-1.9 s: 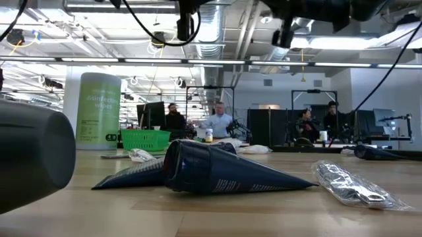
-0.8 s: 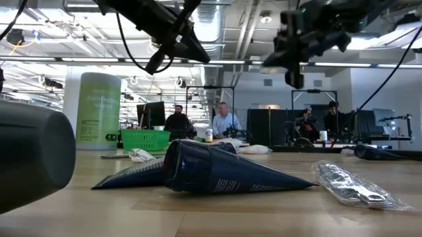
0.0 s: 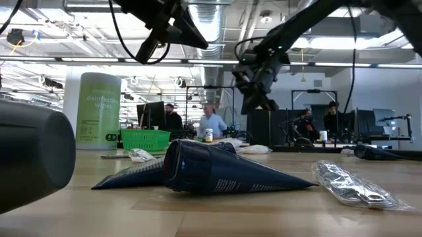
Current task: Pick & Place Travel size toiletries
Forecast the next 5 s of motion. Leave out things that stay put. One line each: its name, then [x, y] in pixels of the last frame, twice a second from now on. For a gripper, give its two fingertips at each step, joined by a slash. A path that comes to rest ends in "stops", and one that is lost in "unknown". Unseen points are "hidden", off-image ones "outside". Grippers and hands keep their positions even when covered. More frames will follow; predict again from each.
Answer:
robot's left gripper: [207, 47]/[207, 47] [207, 45]/[207, 45] [207, 45]/[207, 45] [208, 44]/[208, 43] [207, 42]/[208, 42] [207, 41]/[207, 41] [207, 40]/[207, 40] [207, 40]/[207, 40] [203, 49]/[203, 49] [196, 62]/[197, 62] [199, 54]/[199, 54]
robot's right gripper: [243, 116]/[243, 116] [255, 138]/[255, 138] [256, 140]/[256, 140] [265, 150]/[265, 150] [250, 139]/[250, 139] [254, 141]/[254, 141] [264, 152]/[264, 152] [281, 152]/[281, 152] [269, 152]/[269, 152] [259, 131]/[259, 131] [254, 103]/[254, 103]

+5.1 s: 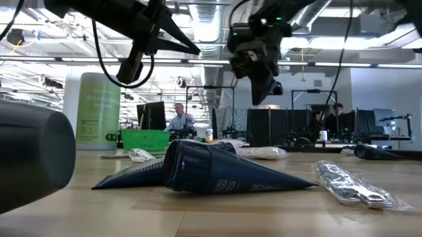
white plastic-wrapped vanity pack: [262, 153] [262, 153] [262, 153] [263, 149] [264, 145] [264, 150] [265, 155] [264, 155] [264, 155] [251, 148] [239, 149]
robot's left gripper: [199, 51]/[199, 51] [236, 52]/[236, 52] [246, 65]/[246, 65] [245, 67]/[245, 67] [244, 69]/[244, 69] [228, 93]/[230, 91] [226, 119]/[238, 102] [232, 133]/[243, 118] [233, 132]/[239, 124] [221, 142]/[232, 133] [225, 140]/[235, 130]
robot's right gripper: [255, 106]/[255, 106] [281, 133]/[281, 133] [280, 149]/[280, 149] [281, 150]/[281, 150] [274, 160]/[274, 160] [277, 157]/[277, 157] [269, 156]/[269, 156] [263, 154]/[263, 154] [264, 139]/[264, 139] [267, 163]/[267, 163] [258, 161]/[258, 161]

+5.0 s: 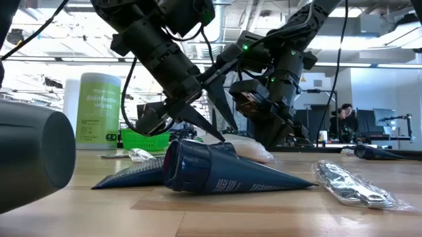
white plastic-wrapped vanity pack: [239, 149] [237, 148] [235, 149] [242, 150] [256, 138] [245, 103] [246, 87] [247, 70] [245, 48] [243, 22] [244, 16]
robot's left gripper: [225, 140]/[235, 130] [223, 141]/[234, 132] [217, 148]/[227, 140] [231, 157]/[235, 153] [242, 133]/[242, 133] [230, 97]/[230, 97] [221, 78]/[221, 78] [221, 69]/[221, 69] [237, 49]/[237, 49] [228, 17]/[228, 17] [228, 11]/[228, 11]
robot's right gripper: [258, 161]/[258, 161] [256, 161]/[256, 161] [253, 160]/[253, 160] [255, 161]/[255, 161] [260, 143]/[260, 143] [254, 74]/[254, 74] [256, 45]/[256, 45] outside outside outside [237, 5]/outside

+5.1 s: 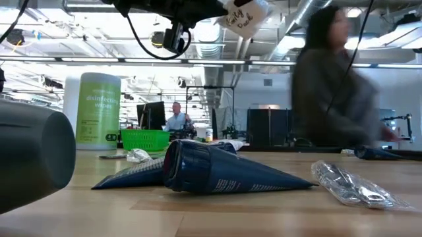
white plastic-wrapped vanity pack: [245, 16] [245, 17] [239, 5] hidden hidden hidden hidden hidden hidden hidden hidden
robot's left gripper: [228, 11]/[228, 11] [226, 10]/[227, 9] outside outside outside outside outside outside outside outside outside
robot's right gripper: [236, 6]/[238, 1] [237, 4]/[237, 4] outside outside outside outside outside outside outside outside outside

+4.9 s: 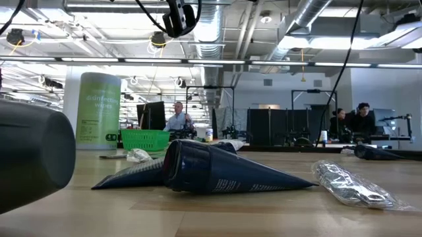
white plastic-wrapped vanity pack: hidden hidden hidden hidden hidden [205, 2] [215, 1] hidden [389, 3] [405, 18] hidden

